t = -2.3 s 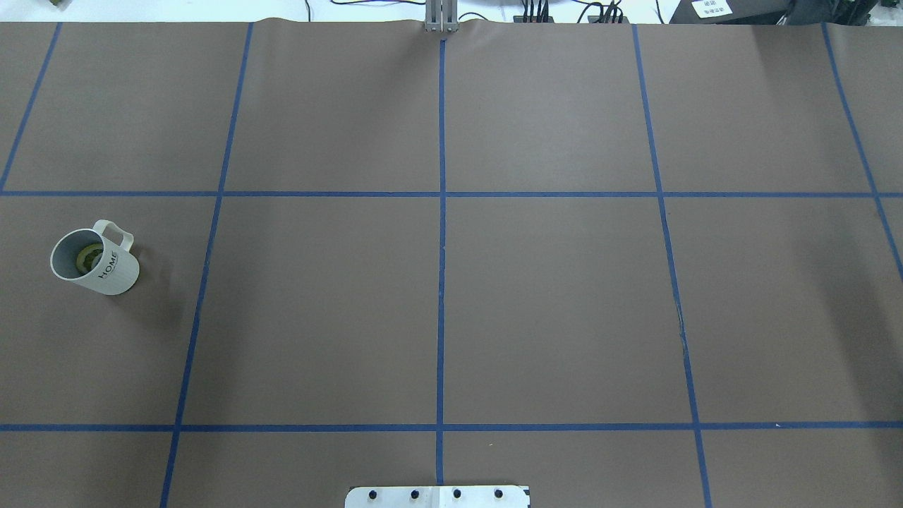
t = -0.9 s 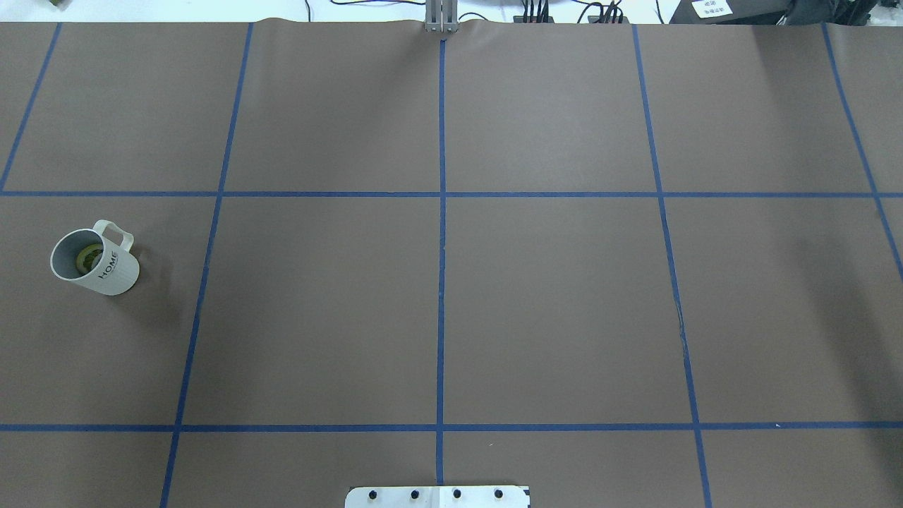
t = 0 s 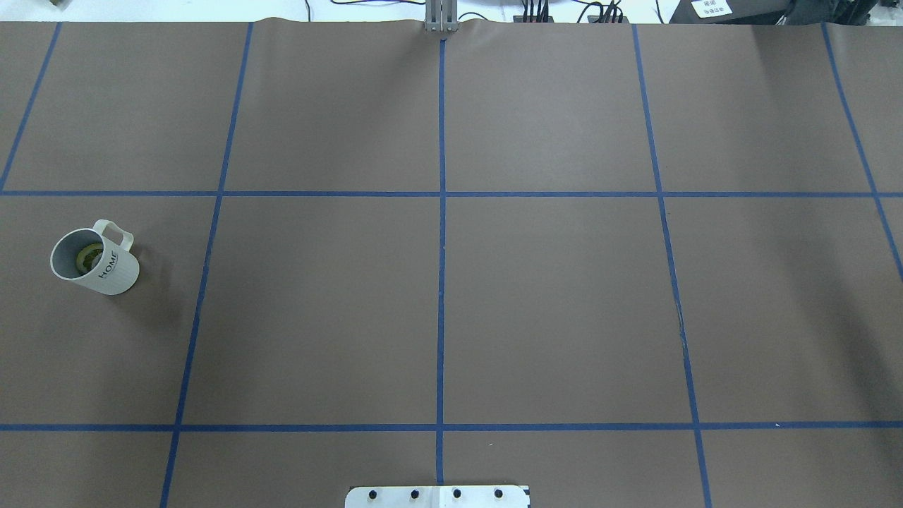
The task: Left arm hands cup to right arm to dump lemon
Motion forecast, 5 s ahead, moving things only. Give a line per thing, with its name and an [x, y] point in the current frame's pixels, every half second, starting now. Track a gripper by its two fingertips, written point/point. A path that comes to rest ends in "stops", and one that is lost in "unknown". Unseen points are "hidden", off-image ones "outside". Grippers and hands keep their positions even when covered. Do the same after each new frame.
white mug: [96, 261] [96, 261] [96, 261] [97, 260] [99, 258] [101, 256] [104, 254] [114, 245] [169, 196] [253, 137] [341, 90]
lemon slice: [90, 260] [90, 260] [90, 260] [91, 259] [93, 257] [95, 255] [96, 254] [106, 245] [160, 196] [242, 136] [329, 89]
robot's left gripper: outside outside outside/[5, 225] [15, 235]/[64, 236] [43, 243]/[83, 244] [62, 246]/[82, 247] [75, 249]/[76, 249] [80, 244]/[82, 244] [135, 185]/[136, 185] [214, 124]/[216, 124] [300, 84]/[302, 83]
robot's right gripper: outside [870, 161]/outside [855, 159]/[895, 130] [854, 159]/[894, 129] [854, 157]/[895, 128] [855, 157]/[896, 127] [855, 157]/[896, 127] [846, 148]/[887, 117] [790, 124]/[827, 86] [682, 97]/[725, 52] [558, 112]/[598, 67]

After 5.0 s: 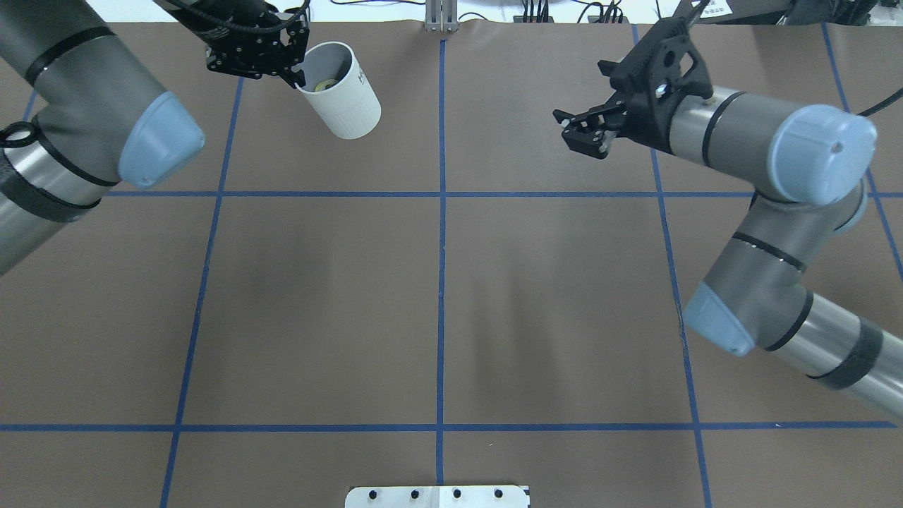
white mug: [340, 90] [378, 85] [407, 90] [431, 107] [451, 120] [458, 126] [462, 129] [463, 131] [466, 126] [473, 118] [502, 102]
lemon slice: [327, 89] [365, 84] [392, 88] [419, 106] [439, 121] [447, 129] [451, 134] [452, 137] [458, 133] [466, 125] [471, 120]
robot's left gripper: [298, 85]/[300, 84] [343, 78]/[345, 78] [380, 88]/[382, 88] [400, 105]/[402, 104] [414, 118]/[416, 117] [421, 125]/[423, 124] [426, 128]/[428, 127] [428, 131]/[430, 130] [411, 135]/[439, 123] [376, 125]/[440, 100] [285, 126]/[346, 107]
robot's right gripper: [562, 111]/[602, 66] [468, 136]/[513, 89] [441, 153]/[488, 107] [438, 156]/[485, 109] [438, 157]/[484, 110] [437, 157]/[484, 111] [437, 159]/[483, 113] [435, 161]/[481, 117] [436, 161]/[478, 120] [440, 158]/[483, 117] [482, 122]/[527, 85]

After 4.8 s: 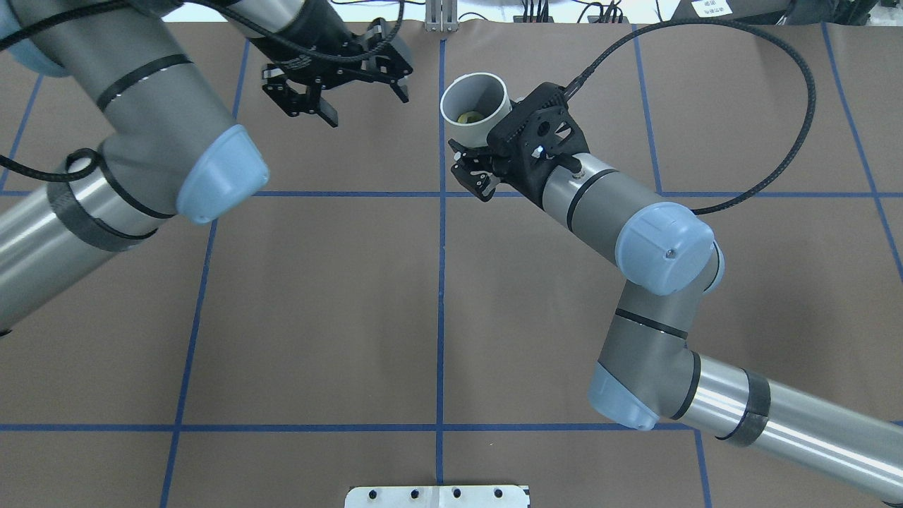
white mug: [477, 113] [551, 85] [621, 90] [713, 85] hidden hidden hidden hidden hidden hidden hidden
robot's left gripper: [322, 120]/[384, 99] [215, 140]/[276, 131] [110, 149]/[168, 155] [33, 146]/[89, 160] [6, 144]/[62, 158] outside/[16, 166] outside/[11, 163] outside/[11, 161] stops
robot's right gripper: [462, 135]/[506, 96] [516, 108]/[563, 82] [599, 103]/[647, 88] [743, 83]/[795, 75] [885, 123]/outside outside outside outside outside outside outside

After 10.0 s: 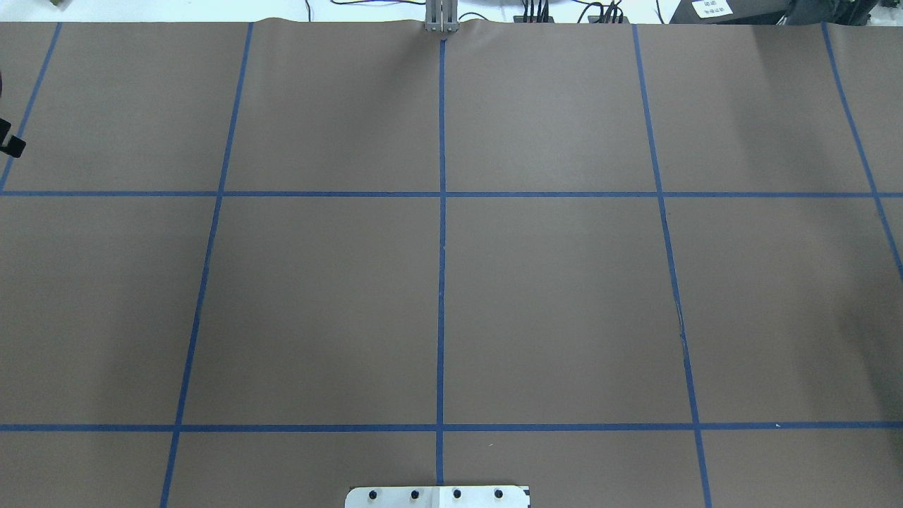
white mug: hidden [844, 48] [710, 41] [588, 41] [521, 57] [474, 75] [461, 89] [449, 102] [446, 102] [440, 102] [439, 105]
robot's left gripper: outside/[27, 154] outside/[50, 133] [20, 91]/[76, 102] [72, 95]/[131, 85] [150, 106]/[209, 78] [254, 96]/[312, 61] [297, 90]/[355, 56] [347, 96]/[397, 70] [370, 108]/[411, 88] [383, 114]/[418, 97] [391, 117]/[417, 104]
robot's right gripper: outside [811, 54]/[856, 25] [668, 60]/[711, 31] [554, 66]/[599, 34] [480, 85]/[528, 54] [445, 101]/[493, 70] [432, 117]/[480, 87] [427, 125]/[475, 94] [423, 125]/[470, 91] [420, 125]/[466, 90] [417, 130]/[463, 94]

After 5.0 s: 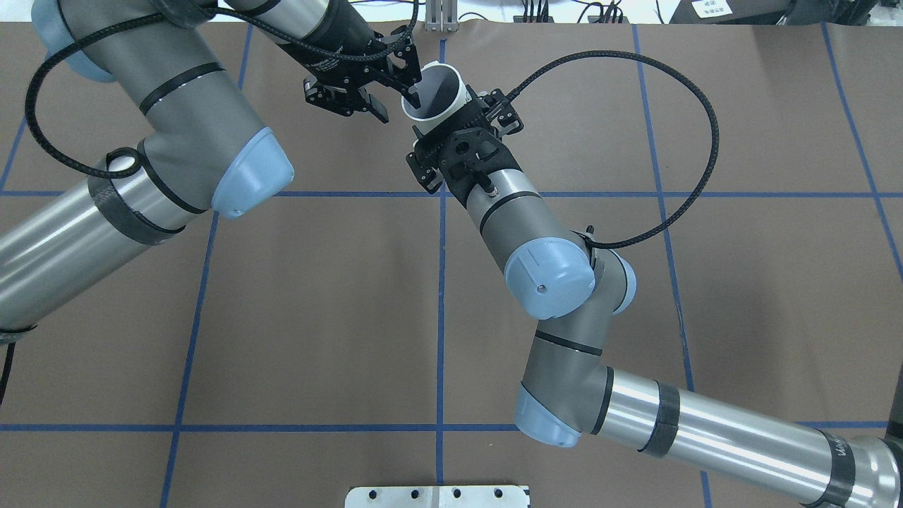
white mug: [439, 104] [437, 109] [438, 109] [439, 110] [437, 112] [436, 115] [435, 117] [428, 112] [386, 109] [334, 125] [236, 157]
robot's left gripper: [391, 117]/[417, 104] [392, 118]/[417, 107] [398, 118]/[414, 110] [405, 116]/[407, 115] [404, 118]/[406, 117] [402, 119]/[404, 118] [400, 117]/[401, 116] [394, 112]/[395, 112] [353, 110]/[354, 110] [262, 140]/[263, 139] [144, 170]/[146, 170]
robot's right gripper: [417, 129]/[463, 94] [416, 130]/[463, 95] [416, 130]/[462, 95] [416, 131]/[464, 96] [416, 137]/[470, 99] [418, 158]/[472, 119] [432, 179]/[491, 138] [462, 170]/[524, 134] [512, 132]/[572, 103] [585, 95]/[643, 69] [676, 92]/[733, 75]

